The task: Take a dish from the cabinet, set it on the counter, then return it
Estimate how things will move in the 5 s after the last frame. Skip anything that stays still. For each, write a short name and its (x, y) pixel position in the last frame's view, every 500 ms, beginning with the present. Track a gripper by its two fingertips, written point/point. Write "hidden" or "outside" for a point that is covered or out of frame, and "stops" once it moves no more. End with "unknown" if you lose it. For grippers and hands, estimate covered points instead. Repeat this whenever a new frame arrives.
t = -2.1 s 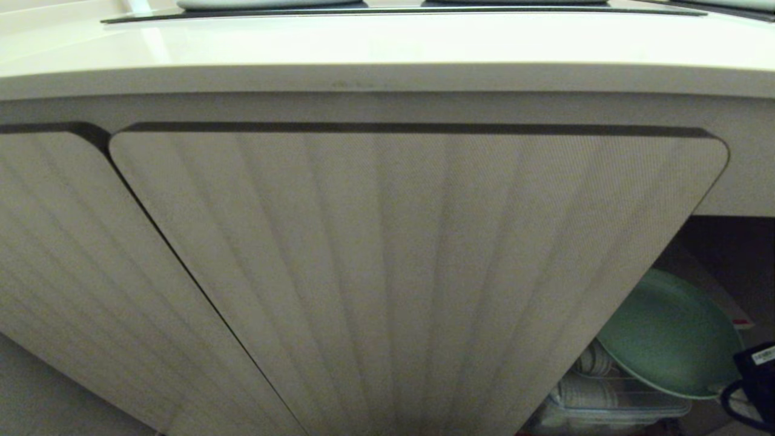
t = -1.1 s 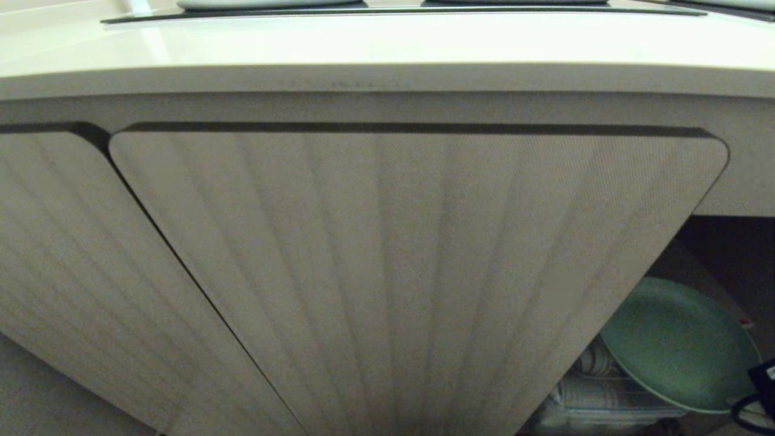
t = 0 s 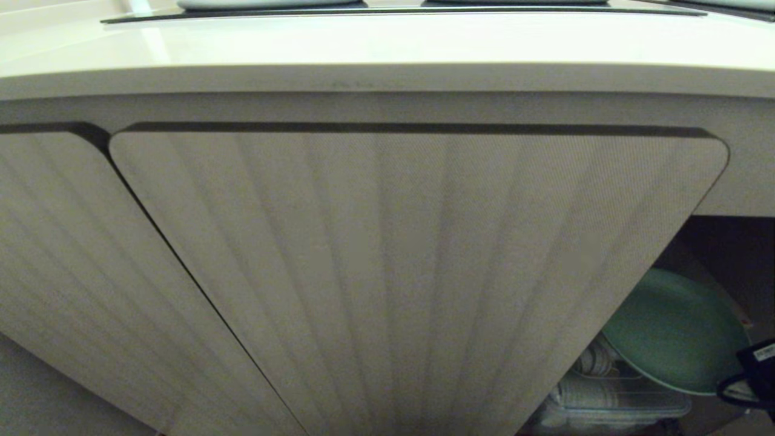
green plate: (674, 332) (670, 319) (665, 310) (661, 305) (657, 299) (652, 295) (647, 294) (643, 293) (639, 291) (635, 288) (631, 284)
robot's right gripper: (727, 390)/(730, 395) (719, 379)/(721, 383) (710, 367)/(712, 371) (704, 359)/(706, 363) (698, 349)/(700, 353) (695, 348)/(696, 352) (691, 354)/(693, 357) (683, 346)/(684, 350) (676, 338)/(677, 342) (670, 334)/(672, 337) (666, 328)/(668, 332)

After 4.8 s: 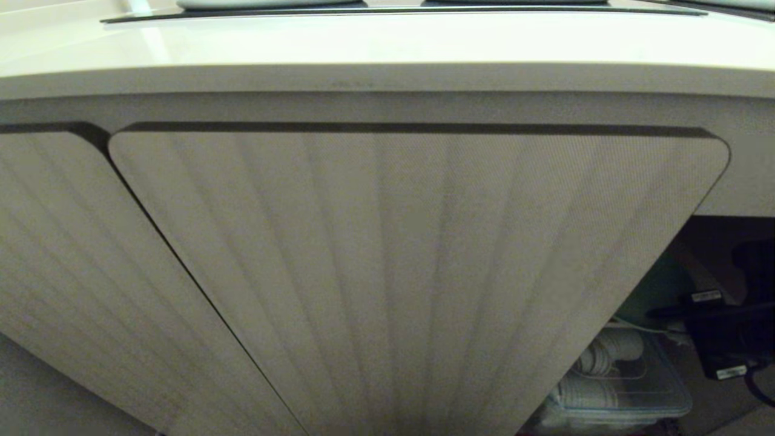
robot's right gripper: (668, 332)/(669, 335) (665, 327)/(666, 331) (663, 327)/(664, 330) (662, 326)/(664, 329) (662, 329)/(663, 333) (661, 327)/(664, 333) (654, 310)/(671, 350) (656, 304)/(680, 359) (655, 302)/(681, 362) (650, 302)/(683, 365) (654, 310)/(692, 374)

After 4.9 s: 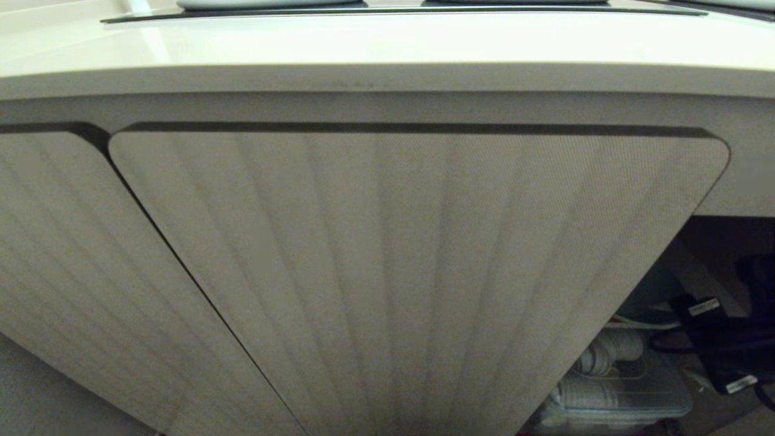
robot's right gripper: (653, 309)/(691, 373) (658, 321)/(700, 387) (667, 340)/(718, 405) (684, 374)/(752, 427) (741, 424)/outside outside outside outside outside stops

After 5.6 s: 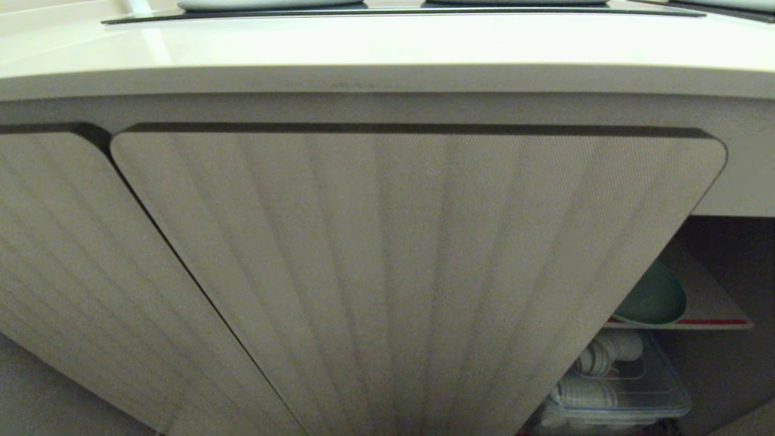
green plate: (627, 287) (611, 261) (586, 227) (566, 202) (555, 188) (555, 188) (555, 188) (554, 187) (552, 187) (549, 188) (527, 188)
beige ribbed cabinet door: hidden (755, 414) (744, 386) (737, 351) (733, 325) (733, 325) (733, 325) (732, 324) (731, 323) (729, 321) (716, 309)

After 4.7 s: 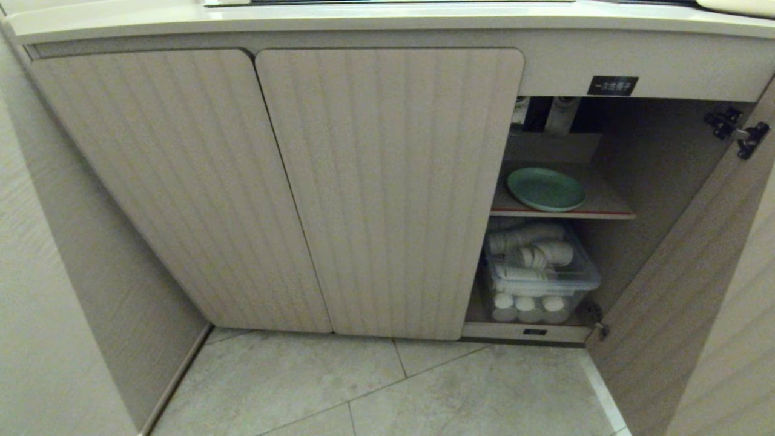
green plate: (545, 189) (511, 188) (500, 188) stops
beige ribbed cabinet door: (727, 319) (707, 301) (700, 296) stops

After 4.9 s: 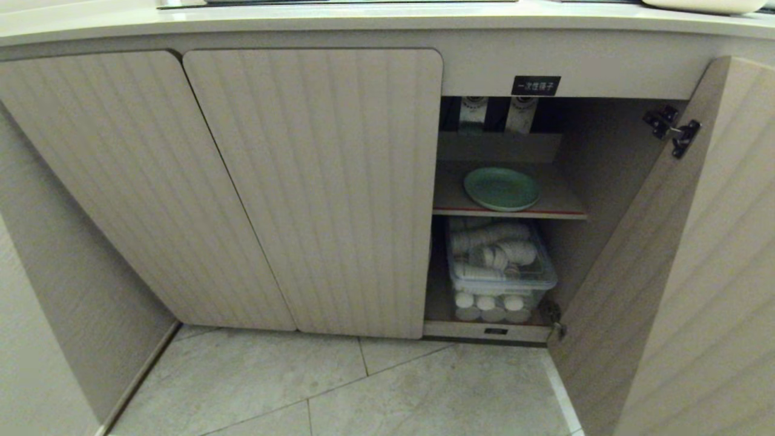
beige ribbed cabinet door: (700, 296) (700, 296) (700, 296) (700, 296) (695, 296) (692, 297) (688, 297) (686, 297) (683, 297) (677, 297) (673, 297)

